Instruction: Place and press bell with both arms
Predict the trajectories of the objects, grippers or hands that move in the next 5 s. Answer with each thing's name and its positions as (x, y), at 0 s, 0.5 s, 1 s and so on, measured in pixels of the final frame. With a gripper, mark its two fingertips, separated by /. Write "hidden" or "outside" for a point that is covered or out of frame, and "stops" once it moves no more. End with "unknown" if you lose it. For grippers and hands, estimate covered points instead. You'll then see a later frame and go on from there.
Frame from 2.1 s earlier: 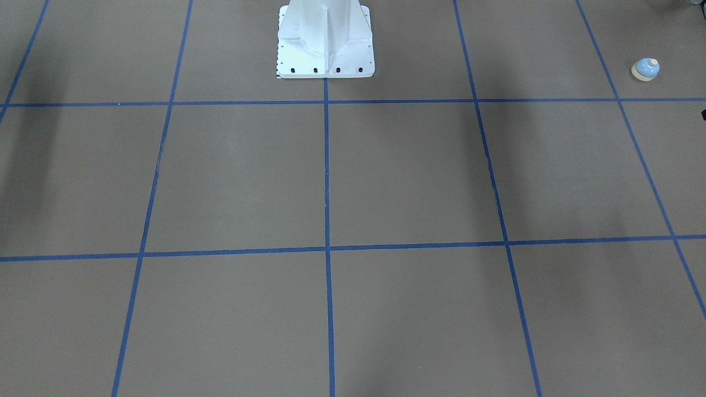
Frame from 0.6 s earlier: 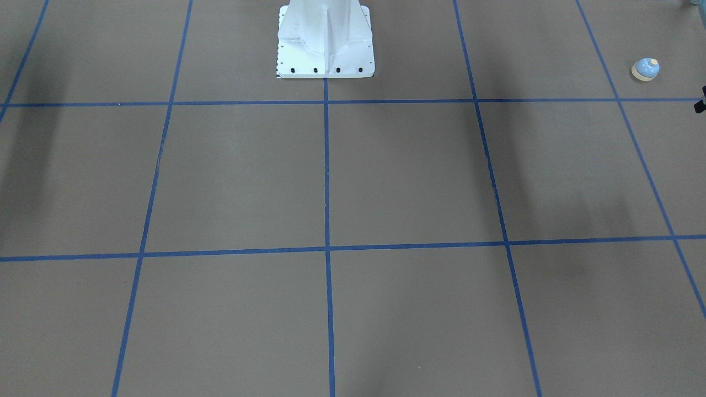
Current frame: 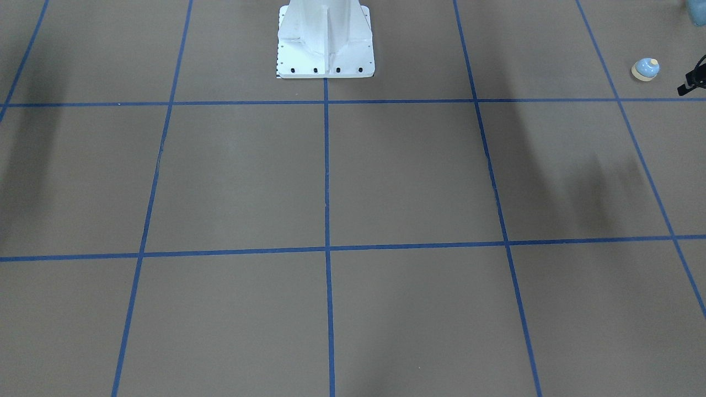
robot's left gripper: outside/(680, 92) (697, 61)/(666, 63) (690, 52)/(661, 54) (679, 51)/(651, 52) (672, 49)/(644, 50) (670, 53)/(641, 53) (671, 60)/(642, 60) (669, 65)/(641, 66) (668, 67)/(640, 67) (662, 67)/(633, 67) (659, 67)/(630, 67)

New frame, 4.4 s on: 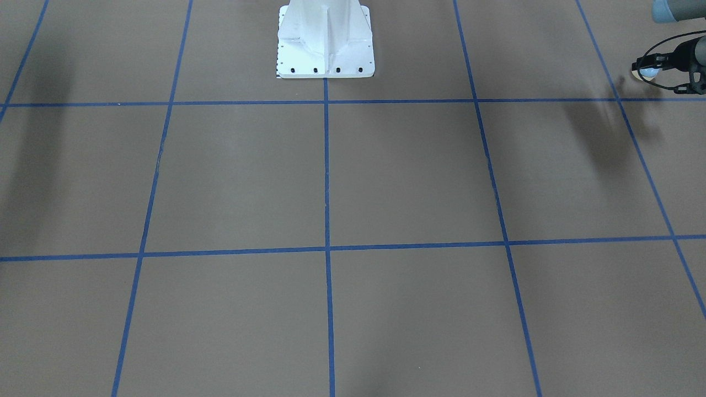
small blue bell: (645, 69) (645, 69) (645, 69) (645, 69) (645, 69) (645, 69) (643, 68) (627, 61) (591, 75) (558, 97) hidden
robot's left gripper: (662, 67)/(634, 67) (659, 67)/(631, 67) (661, 66)/(633, 66) (661, 67)/(633, 67) (659, 68)/(632, 68) (656, 68)/(633, 68) (650, 70)/(630, 69) (635, 59)/(615, 57) (605, 74)/(582, 72) (526, 111)/(500, 107) (432, 162)/(403, 160)

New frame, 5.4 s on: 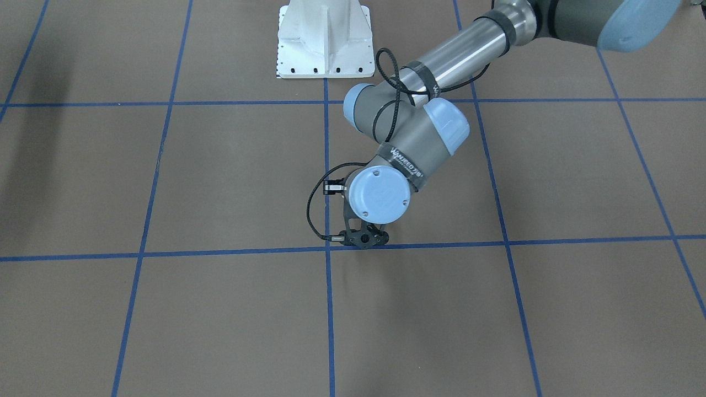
robot's left gripper: (370, 184)/(341, 184) (344, 183)/(317, 184) (339, 189)/(312, 191) (338, 188)/(307, 191) (347, 187)/(307, 191) (423, 170)/(383, 169) (508, 161)/(469, 156) (539, 154)/(500, 147) stops
robot's right gripper: outside outside outside outside outside (13, 133)/outside (177, 158)/(139, 161) (294, 165)/(289, 164) (321, 177)/(321, 177) (324, 187)/(324, 187) (321, 191)/(321, 191)

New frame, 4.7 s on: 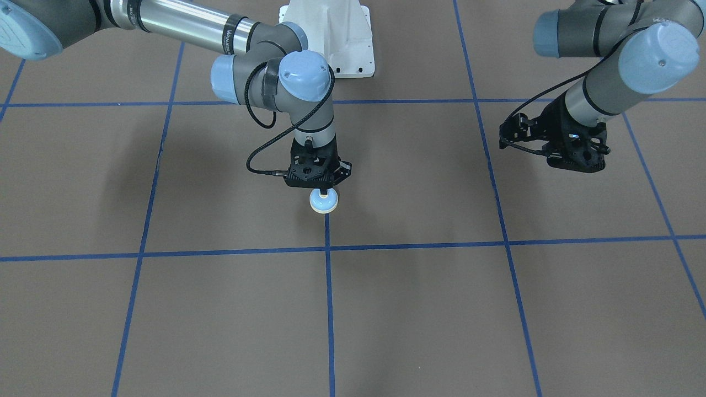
robot's left gripper: (541, 152)/(502, 145) (541, 152)/(502, 145) (548, 153)/(508, 147) (615, 157)/(575, 148) (679, 150)/(637, 140) outside/(678, 134) outside outside outside outside outside/(704, 108)
robot's right gripper: (325, 191)/(325, 191) (314, 184)/(314, 184) (277, 178)/(277, 178) (193, 170)/(177, 170) (76, 157)/(31, 160) outside outside outside outside outside outside

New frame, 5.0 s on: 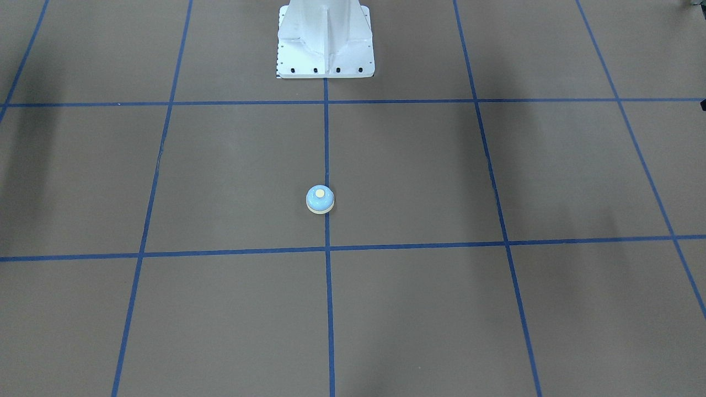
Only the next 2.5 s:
robot's left gripper: outside/(703, 108) outside outside stops

